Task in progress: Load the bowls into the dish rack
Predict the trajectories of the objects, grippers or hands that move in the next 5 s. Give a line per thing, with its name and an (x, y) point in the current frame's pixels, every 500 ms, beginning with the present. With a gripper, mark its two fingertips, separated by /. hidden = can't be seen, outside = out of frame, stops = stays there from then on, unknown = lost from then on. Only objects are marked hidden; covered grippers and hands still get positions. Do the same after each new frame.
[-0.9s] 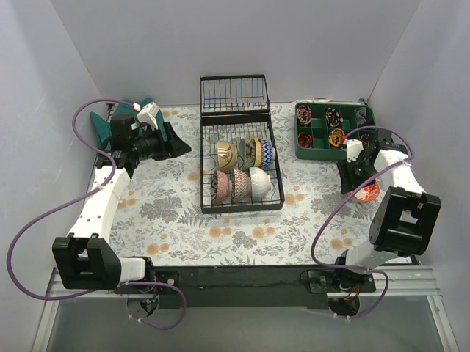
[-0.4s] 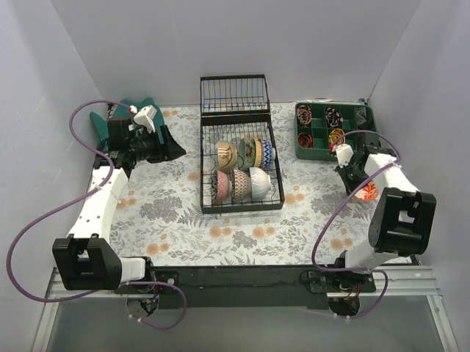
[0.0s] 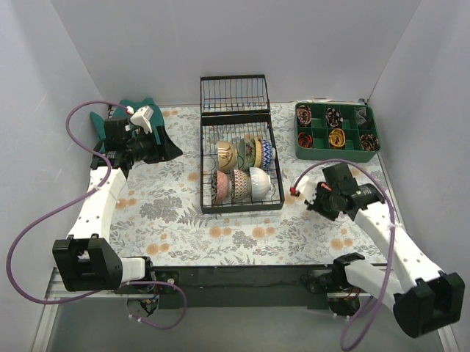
orange and white patterned bowl: (329, 197) (278, 220) (252, 240) (251, 239) (251, 239) (251, 239) (251, 238) (250, 233) (237, 263) (226, 269) (223, 272)
robot's left gripper: (169, 153)/(181, 151) (165, 158)/(179, 159) (159, 162)/(174, 167) (175, 184)/(184, 200) (238, 223)/(235, 241) (246, 245)/(245, 259) (247, 248)/(247, 257) (247, 249)/(247, 253) (238, 248)/(237, 250) (225, 244)/(223, 251) (213, 261)/(206, 275)
robot's right gripper: (322, 210)/(322, 210) (288, 238)/(288, 238) (266, 252)/(266, 252) (275, 248)/(270, 242) (303, 205)/(309, 192) (321, 195)/(334, 185) (321, 194)/(334, 184) (320, 191)/(333, 182) (319, 192)/(331, 182) (317, 194)/(328, 184) (319, 196)/(330, 185)

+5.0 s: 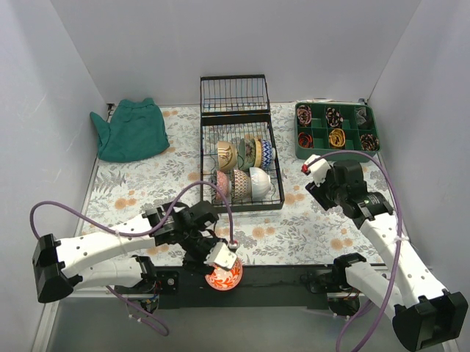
orange and white patterned bowl: (223, 272) (224, 265) (222, 247) (203, 166) (201, 127) (203, 141) (206, 151) (210, 157) stops
robot's left gripper: (213, 261)/(206, 275) (214, 276)/(209, 284) (214, 266)/(213, 268) (210, 186)/(211, 188) (198, 127)/(199, 127) (199, 139)/(199, 139) (202, 147)/(202, 146) (208, 152)/(208, 151) (208, 149)/(208, 148) (209, 153)/(210, 148) (204, 149)/(207, 143)
robot's right gripper: (319, 196)/(330, 185) (320, 198)/(331, 187) (320, 199)/(330, 189) (318, 187)/(328, 177) (312, 171)/(321, 161) stops

